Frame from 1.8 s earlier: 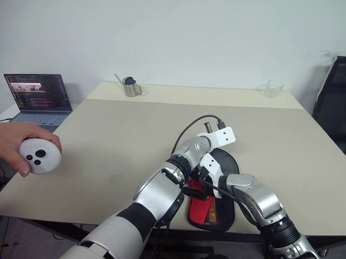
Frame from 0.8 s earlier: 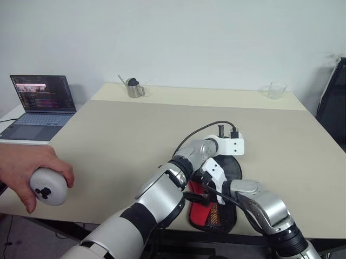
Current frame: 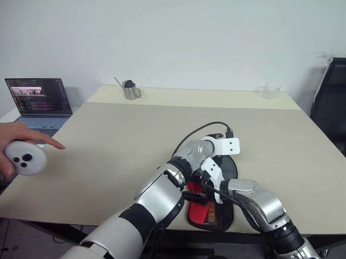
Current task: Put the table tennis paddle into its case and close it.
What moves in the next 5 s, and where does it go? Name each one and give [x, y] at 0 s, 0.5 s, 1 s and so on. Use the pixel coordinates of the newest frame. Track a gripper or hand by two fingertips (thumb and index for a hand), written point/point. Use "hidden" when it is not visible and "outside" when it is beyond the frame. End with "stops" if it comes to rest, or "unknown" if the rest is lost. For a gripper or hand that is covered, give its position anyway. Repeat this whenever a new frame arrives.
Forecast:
white plush zipper charm: hidden [223, 144] [222, 143] [223, 143] [223, 143] [222, 143] [221, 143] [221, 144] [220, 144] [224, 143] [233, 143]
left gripper: [226, 150]/[223, 135] [207, 142]/[205, 132] [190, 143]/[186, 131] [192, 160]/[185, 147] [201, 164]/[193, 154] [210, 164]/[203, 158] [215, 165]/[210, 161] [219, 167]/[215, 163] [221, 168]/[217, 165] stops
right gripper: [181, 194]/[188, 178] [191, 187]/[196, 169] [209, 163]/[212, 143] [214, 136]/[223, 121] [213, 133]/[224, 119] [212, 135]/[222, 120] [212, 138]/[221, 128] [211, 143]/[218, 138] [212, 144]/[217, 141] [220, 142]/[222, 140] [229, 142]/[232, 140]
human hand: [10, 179]/[64, 148] outside outside outside outside outside outside outside outside [1, 187]/[9, 179] outside

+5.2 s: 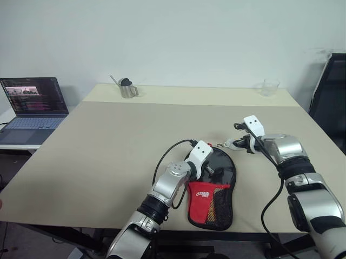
red and black paddle case: [210, 187] [212, 187] [214, 188] [214, 189] [213, 189] [213, 190] [212, 190] [210, 191] [208, 192] stops
white plush zipper charm: [237, 144] [247, 149] [248, 156] [248, 161] [250, 166] [252, 172] [252, 178] [251, 186] [250, 196] [246, 206] [245, 210]
right gripper: [233, 143]/[236, 141] [244, 148]/[246, 146] [246, 156]/[251, 151] [247, 163]/[253, 156] [249, 168]/[254, 161] [251, 174]/[256, 167] [251, 181]/[256, 173] [251, 190]/[255, 181] [250, 200]/[253, 189] [249, 210]/[251, 199] [248, 215]/[249, 203]

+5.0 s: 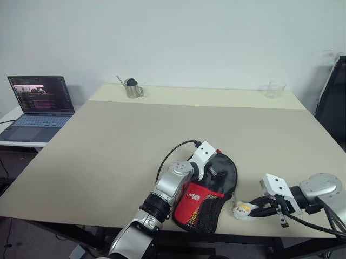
white plush zipper charm: [245, 210] [249, 196] [253, 187] [257, 191] [254, 190] [254, 190] [254, 190] [253, 190] [253, 189] stops
left gripper: [228, 173]/[224, 169] [227, 172]/[223, 168] [218, 167]/[210, 160] [210, 165]/[199, 147] [184, 167]/[177, 147] [179, 168]/[172, 148] [178, 167]/[171, 147] [178, 168]/[170, 148] stops
right gripper: [248, 215]/[249, 203] [248, 203]/[248, 185] [251, 194]/[250, 175] [245, 175]/[248, 154] [231, 159]/[240, 150] [230, 164]/[236, 159] [229, 163]/[234, 159] [227, 165]/[231, 161] [226, 167]/[229, 163] [224, 166]/[227, 162] [220, 158]/[223, 154]

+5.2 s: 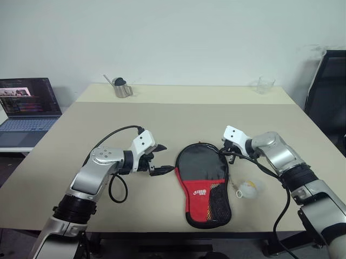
white plush zipper charm: [250, 189] [250, 189] [253, 190] [254, 190] [252, 189] [252, 192] [251, 195] [254, 201] [257, 210] [259, 216] [259, 219]
left gripper: [176, 168]/[167, 148] [176, 168]/[167, 149] [203, 162]/[194, 143] [218, 162]/[209, 144] [215, 169]/[205, 154] [213, 168]/[206, 158] [211, 167]/[207, 162] [209, 166]/[207, 164] [207, 165]/[205, 162] [207, 164]/[202, 159] [208, 164]/[199, 153]
right gripper: [218, 153]/[221, 149] [217, 155]/[220, 149] [236, 166]/[238, 151] [251, 180]/[252, 158] [258, 197]/[257, 173] [258, 198]/[256, 180] [257, 198]/[256, 187] [260, 203]/[258, 196] [264, 214]/[262, 206] [266, 220]/[263, 211] [266, 223]/[263, 214]

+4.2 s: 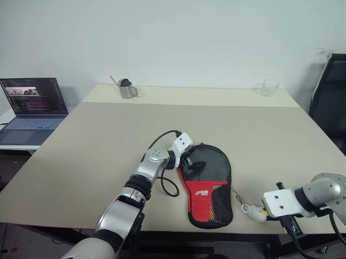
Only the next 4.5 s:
white plush zipper charm: [258, 214] [259, 217] [259, 220] [259, 221] [260, 228] [262, 239] [261, 244] [236, 250] stops
left gripper: [206, 164]/[204, 162] [207, 164]/[201, 156] [208, 164]/[198, 151] [215, 160]/[208, 144] [227, 176]/[220, 163] [227, 175]/[222, 170] [227, 175]/[222, 170] [216, 174]/[209, 161] [174, 174]/[167, 155] [134, 176]/[126, 155]
right gripper: [265, 218]/[263, 209] [266, 221]/[263, 213] [266, 224]/[263, 216] [267, 225]/[263, 217] [269, 231]/[265, 223] [272, 244]/[266, 231] [273, 253]/[258, 231] [261, 228]/[247, 199] [250, 175]/[246, 152] [258, 159]/[255, 138]

